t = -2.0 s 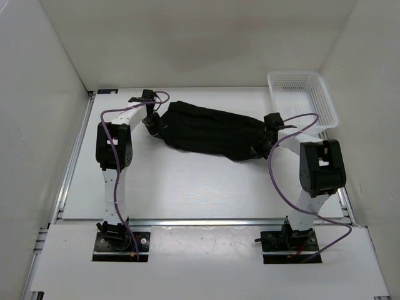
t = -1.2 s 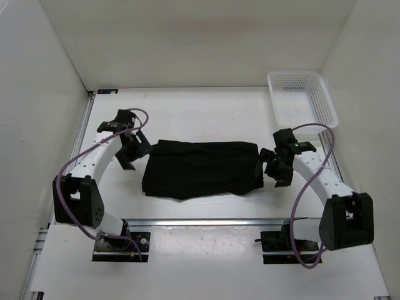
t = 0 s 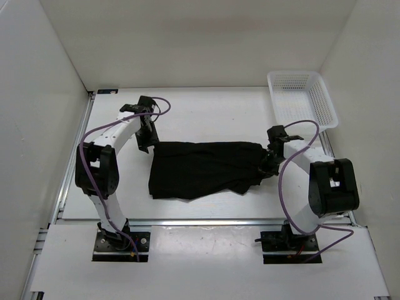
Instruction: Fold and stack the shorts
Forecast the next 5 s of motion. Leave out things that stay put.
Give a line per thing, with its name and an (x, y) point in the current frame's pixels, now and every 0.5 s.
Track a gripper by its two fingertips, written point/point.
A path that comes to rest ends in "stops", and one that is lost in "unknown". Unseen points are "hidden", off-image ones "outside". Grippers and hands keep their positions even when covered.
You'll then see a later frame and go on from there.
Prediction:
black shorts: (204, 168) (214, 166) (185, 170) (170, 171) (170, 171) (167, 169) (163, 168) (162, 166) stops
robot's left gripper: (149, 152)/(156, 150) (156, 167)/(156, 167) (134, 151)/(141, 148) (120, 153)/(129, 148) (163, 163)/(180, 159) (177, 153)/(178, 153) (157, 137)/(158, 136) (143, 142)/(159, 136) (149, 164)/(164, 156) (149, 165)/(165, 156) (156, 158)/(157, 158)
robot's right gripper: (258, 178)/(258, 178) (261, 148)/(262, 148) (205, 154)/(206, 154) (204, 149)/(224, 142) (227, 162)/(245, 162) (233, 159)/(252, 160) (238, 160)/(257, 162) (241, 165)/(260, 167) stops

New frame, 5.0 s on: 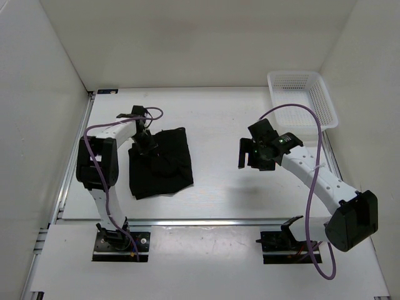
black shorts: (161, 164) (156, 166) (151, 167) (154, 169) (171, 173) (204, 177) (204, 178) (206, 177) (209, 172) (205, 168) (190, 160)
robot's left gripper: (156, 158)/(157, 158) (150, 146)/(152, 145) (147, 148)/(148, 147) (146, 150)/(147, 150) (175, 157)/(177, 156) (194, 166)/(211, 166) (187, 181)/(206, 179) (192, 181)/(207, 178) (201, 169)/(210, 167) (203, 164)/(204, 164) (190, 139)/(191, 138)
robot's right gripper: (240, 166)/(259, 168) (235, 167)/(255, 169) (186, 168)/(203, 167) (176, 174)/(177, 174) (208, 175)/(208, 175) (229, 179)/(250, 182) (243, 178)/(265, 181) (244, 178)/(266, 182) (244, 179)/(266, 182) (244, 177)/(267, 181) (246, 176)/(269, 180)

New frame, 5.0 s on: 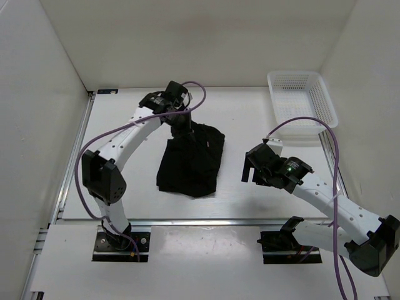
black shorts: (192, 160) (176, 161) (176, 167) (176, 167) (174, 166) (171, 165) (171, 166) (171, 165) (170, 164) (170, 164) (173, 163)
robot's left gripper: (193, 141)/(194, 141) (167, 146)/(168, 146) (145, 164)/(164, 157) (148, 162)/(164, 155) (156, 153)/(156, 153) (137, 165)/(154, 157) (146, 160)/(147, 160) (157, 143)/(157, 143) (137, 144)/(155, 138) (150, 162)/(150, 162) (153, 175)/(153, 175)
robot's right gripper: (246, 176)/(269, 179) (244, 175)/(266, 178) (242, 175)/(265, 177) (234, 173)/(256, 174) (233, 173)/(255, 174) (233, 173)/(256, 174) (234, 173)/(257, 175) (235, 174)/(257, 175) (238, 177)/(260, 178) (209, 171)/(230, 169) (190, 187)/(199, 185)

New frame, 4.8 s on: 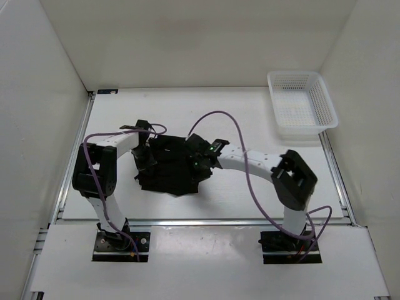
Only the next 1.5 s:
black shorts: (170, 164) (180, 160) (193, 153) (193, 153)
robot's left gripper: (152, 176)/(152, 176) (164, 169)/(164, 169) (173, 147)/(192, 144) (142, 116)/(165, 111)
robot's right gripper: (191, 182)/(196, 181) (197, 179)/(205, 178) (223, 152)/(245, 152) (279, 137)/(304, 145)

